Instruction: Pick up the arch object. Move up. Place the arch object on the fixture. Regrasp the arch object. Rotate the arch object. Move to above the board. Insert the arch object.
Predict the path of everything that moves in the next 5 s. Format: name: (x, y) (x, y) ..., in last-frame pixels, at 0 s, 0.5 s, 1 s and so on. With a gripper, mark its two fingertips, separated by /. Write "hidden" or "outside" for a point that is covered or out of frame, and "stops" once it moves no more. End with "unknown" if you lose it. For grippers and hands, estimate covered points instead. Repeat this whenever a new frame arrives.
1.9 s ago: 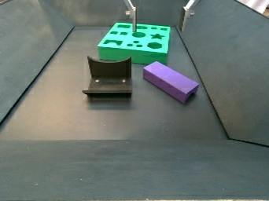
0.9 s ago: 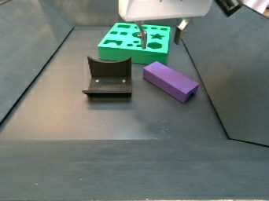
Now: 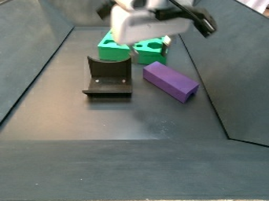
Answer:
purple arch block: (170, 81) (170, 81) (170, 81) (170, 81) (172, 81) (173, 81) (173, 81) (172, 80) (174, 73) (175, 65) (177, 57)
gripper: (136, 63)/(160, 56) (146, 69)/(168, 61) (139, 76)/(162, 67) (145, 73)/(166, 65) (150, 80)/(170, 71) (155, 78)/(164, 74) (155, 78)/(164, 73) (156, 77)/(164, 73) (154, 74)/(164, 70) (156, 63)/(165, 60) (156, 54)/(166, 51)

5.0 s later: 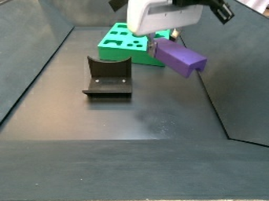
purple arch block: (177, 57) (180, 43) (182, 29) (180, 17) (161, 17) (144, 17) (126, 20) (110, 25) (109, 28) (110, 33) (111, 49)
gripper: (156, 54)/(166, 51) (157, 43)/(167, 40) (159, 30)/(170, 27) (155, 18)/(168, 17) (144, 17)/(159, 16) (132, 16)/(148, 15) (121, 17)/(136, 16) (103, 15)/(118, 15) (103, 12)/(118, 13) (102, 12)/(117, 12) (104, 34)/(118, 34)

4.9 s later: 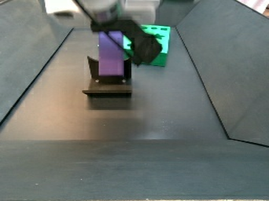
purple arch block: (111, 47) (110, 55) (110, 62) stops
gripper: (104, 30)/(118, 30) (104, 47)/(117, 47) (96, 44)/(125, 44) (92, 18)/(124, 18) outside outside outside outside outside outside outside

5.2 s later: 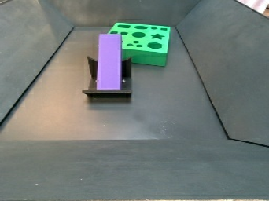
purple arch block: (110, 62) (110, 62) (110, 62) (110, 62) (110, 62) (110, 62) (110, 62) (110, 62) (111, 61) (118, 52) (131, 36)
gripper: outside outside outside outside outside outside (92, 8)/(127, 5) (94, 34)/(126, 31) (101, 51)/(119, 49) (110, 42)/(125, 40) (120, 22)/(137, 21)

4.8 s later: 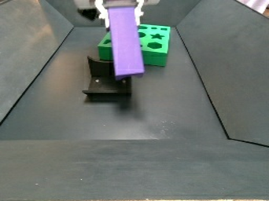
purple arch block: (126, 42) (139, 26) (161, 16) (180, 15) (174, 19) (166, 23) (170, 23) (172, 24) stops
gripper: (116, 31)/(132, 30) (128, 7)/(145, 6) outside outside outside outside outside/(181, 1) outside outside/(179, 1) outside/(177, 1) outside/(173, 0)

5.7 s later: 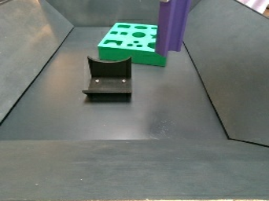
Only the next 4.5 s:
purple arch block: (172, 23) (173, 22) (174, 22) (173, 31) (170, 46) (168, 57) stops
gripper: outside outside outside (181, 17)/(164, 17) (176, 44)/(161, 45) (175, 46)/(160, 46) (175, 46)/(160, 46) (184, 41)/(151, 40) (191, 18)/(155, 17) (189, 17)/(157, 20)

